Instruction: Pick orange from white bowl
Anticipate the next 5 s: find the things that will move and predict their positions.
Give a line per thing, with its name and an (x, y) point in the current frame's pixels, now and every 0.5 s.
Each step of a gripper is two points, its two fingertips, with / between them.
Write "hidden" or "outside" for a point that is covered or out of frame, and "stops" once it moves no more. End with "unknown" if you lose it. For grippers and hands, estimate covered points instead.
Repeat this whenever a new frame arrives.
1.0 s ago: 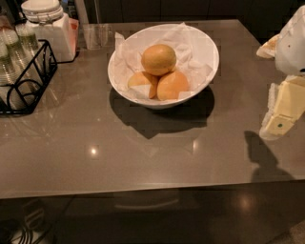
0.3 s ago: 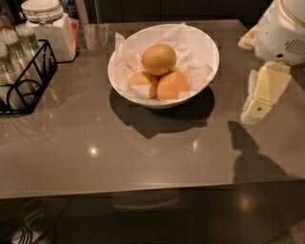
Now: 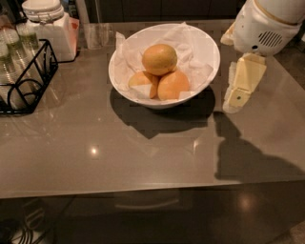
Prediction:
robot gripper with cream fingers: (229, 109)/(223, 41) (227, 106)/(222, 39) (219, 96)/(218, 33) (197, 80)/(195, 25) (190, 76)/(188, 23) (182, 75)/(181, 24) (166, 73)/(163, 27) (161, 76)/(158, 33) (160, 79)/(157, 37) (158, 81)/(156, 43) (156, 79)/(156, 44)

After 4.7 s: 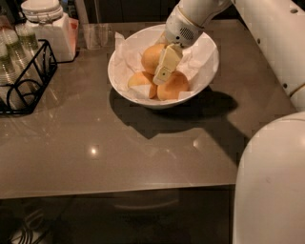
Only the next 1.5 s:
robot gripper with cream fingers: (158, 81)/(156, 45) (156, 78)/(156, 43) (154, 75)/(156, 41) (152, 72)/(156, 40)

